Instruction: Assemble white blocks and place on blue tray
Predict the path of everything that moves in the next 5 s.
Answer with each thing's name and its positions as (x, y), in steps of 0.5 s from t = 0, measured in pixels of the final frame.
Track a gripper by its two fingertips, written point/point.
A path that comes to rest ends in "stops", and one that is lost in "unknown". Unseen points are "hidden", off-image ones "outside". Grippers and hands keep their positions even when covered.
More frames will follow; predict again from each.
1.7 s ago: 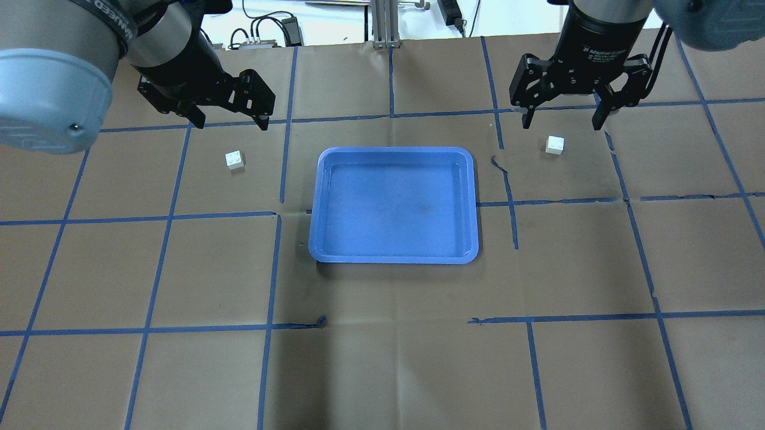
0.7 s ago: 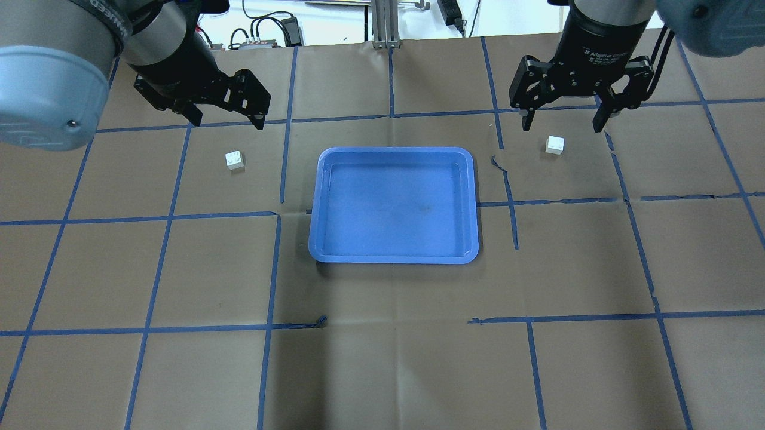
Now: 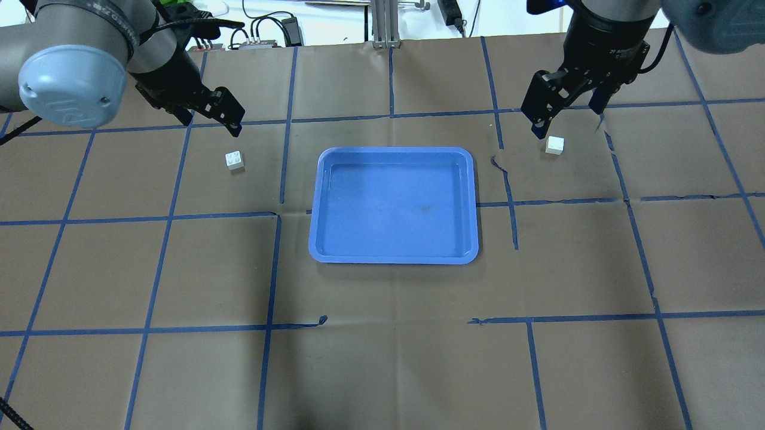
small white block: (234, 160) (234, 160) (234, 160) (234, 160) (234, 160) (235, 159) (236, 157) (249, 148) (280, 143) (331, 170) (382, 198)
small white block: (555, 145) (555, 145) (555, 145) (555, 145) (555, 145) (555, 145) (555, 145) (555, 145) (555, 145) (558, 136) (561, 128)
robot's left gripper: (190, 122)/(235, 131) (179, 120)/(208, 143) (194, 121)/(210, 151) (212, 134)/(222, 165) (218, 139)/(227, 170) (222, 144)/(231, 172) (227, 151)/(232, 167) (228, 147)/(232, 159) (275, 140)/(275, 153) (345, 161)/(342, 176) (379, 190)/(376, 204)
robot's right gripper: (540, 134)/(592, 111) (610, 128)/(630, 89) (663, 104)/(656, 61) (624, 111)/(609, 73) (586, 134)/(571, 99) (561, 153)/(553, 119) (557, 155)/(554, 123) (556, 162)/(554, 131) (555, 160)/(553, 132) (552, 149)/(552, 137) (557, 138)/(557, 125)

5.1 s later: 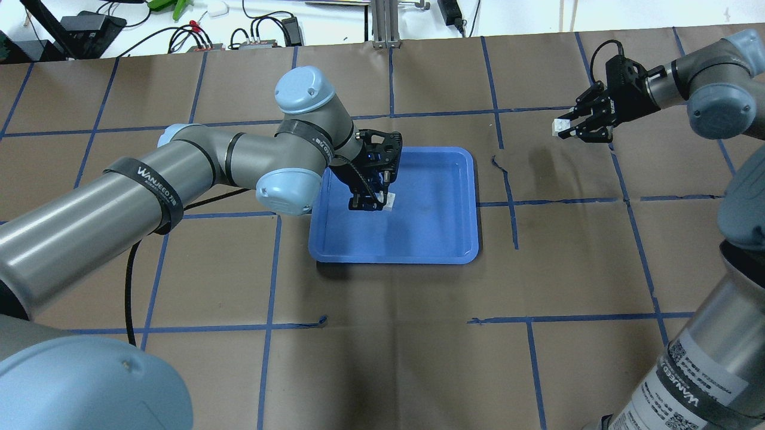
small white block: (562, 127) (565, 112) (537, 134) (528, 153) (518, 171) (489, 185) (457, 194) (425, 206) (413, 212) (412, 214) (409, 217)
robot's left gripper: (380, 192)/(377, 206) (382, 205)/(380, 219) (383, 206)/(381, 222) (379, 187)/(378, 224) (353, 181)/(354, 219) (316, 182)/(327, 221) (268, 171)/(299, 204) (195, 160)/(245, 180) (174, 158)/(232, 167) stops
robot's right gripper: (559, 135)/(558, 122) (561, 120)/(561, 106) (534, 142)/(532, 128) (527, 162)/(524, 148) (518, 180)/(516, 166) (489, 193)/(486, 178) (452, 204)/(451, 190) (418, 217)/(420, 203) (408, 219)/(411, 205) stops

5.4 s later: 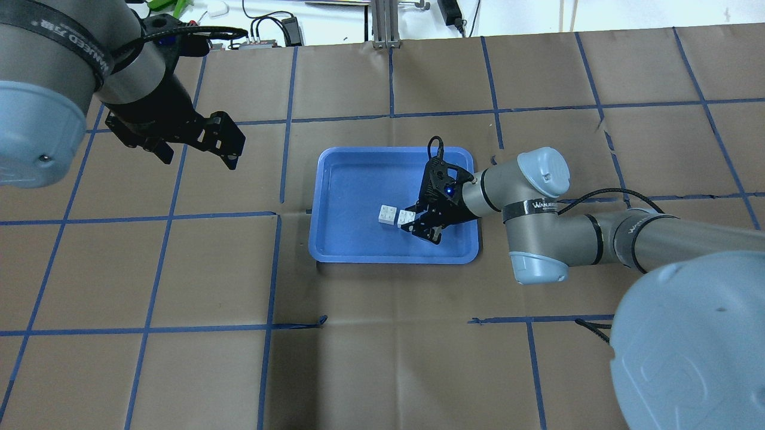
robot's right gripper: (403, 227)/(407, 213) (402, 228)/(405, 213) (401, 227)/(404, 213) (400, 224)/(404, 210) (400, 222)/(403, 208) (400, 221)/(403, 207) (400, 224)/(403, 210) (400, 224)/(403, 210) (399, 224)/(403, 208) (397, 227)/(407, 191) (401, 203)/(415, 169)

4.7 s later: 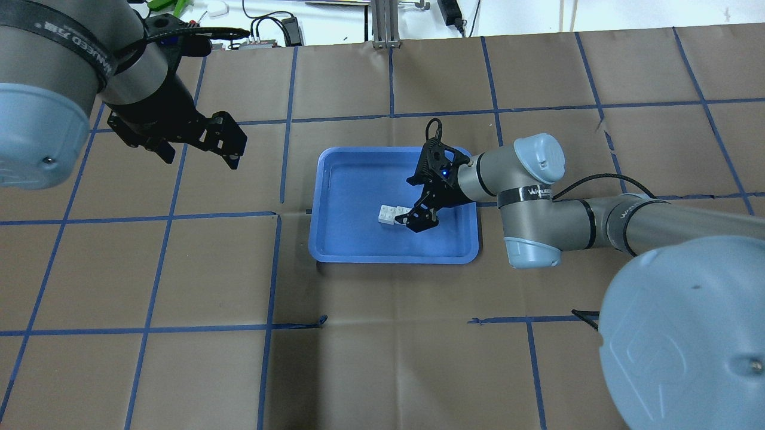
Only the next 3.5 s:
robot's right gripper: (397, 218)/(408, 183) (408, 197)/(425, 166) (437, 182)/(468, 164) (466, 170)/(510, 162) (484, 130)/(538, 128) (526, 106)/(588, 103) (531, 107)/(595, 107) (529, 106)/(593, 107)

